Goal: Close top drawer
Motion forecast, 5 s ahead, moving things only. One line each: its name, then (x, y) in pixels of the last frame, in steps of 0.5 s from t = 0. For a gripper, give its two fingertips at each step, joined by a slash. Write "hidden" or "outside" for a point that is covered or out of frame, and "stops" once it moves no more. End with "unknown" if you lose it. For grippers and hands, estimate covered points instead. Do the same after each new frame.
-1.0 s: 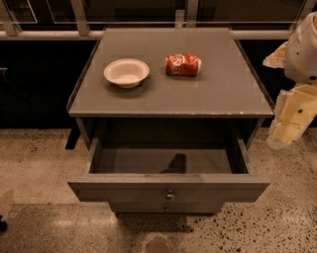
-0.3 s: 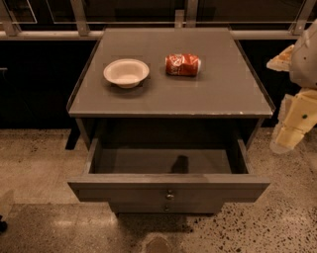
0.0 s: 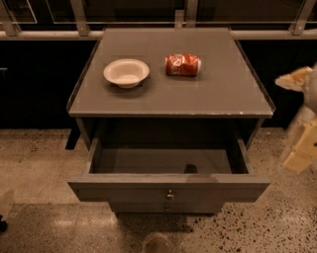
gray top drawer: (169, 166) (169, 166) (169, 166) (169, 166) (169, 166) (169, 166) (169, 166) (169, 164) (169, 161) (169, 158) (169, 153)
robot gripper: (276, 82)/(282, 172) (280, 121)/(278, 194) (271, 139)/(268, 174) (268, 152)/(268, 159) (264, 169)/(264, 173) (256, 189)/(257, 193) (244, 201)/(245, 205) (235, 196)/(236, 199) (231, 190)/(232, 194) (228, 184)/(229, 187) (226, 179)/(227, 182)

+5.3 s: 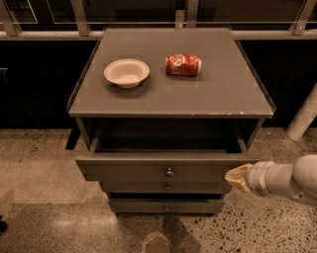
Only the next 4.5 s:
gray top drawer: (169, 150) (169, 146) (168, 143) (168, 140) (168, 139) stops
robot gripper: (225, 176)/(225, 179) (222, 171)/(222, 174) (219, 165)/(219, 168) (216, 161)/(216, 164) (212, 157)/(213, 160) (209, 154)/(210, 157) (217, 161)/(217, 164) (229, 173)/(230, 176) (234, 177)/(234, 180) (233, 176)/(234, 180)

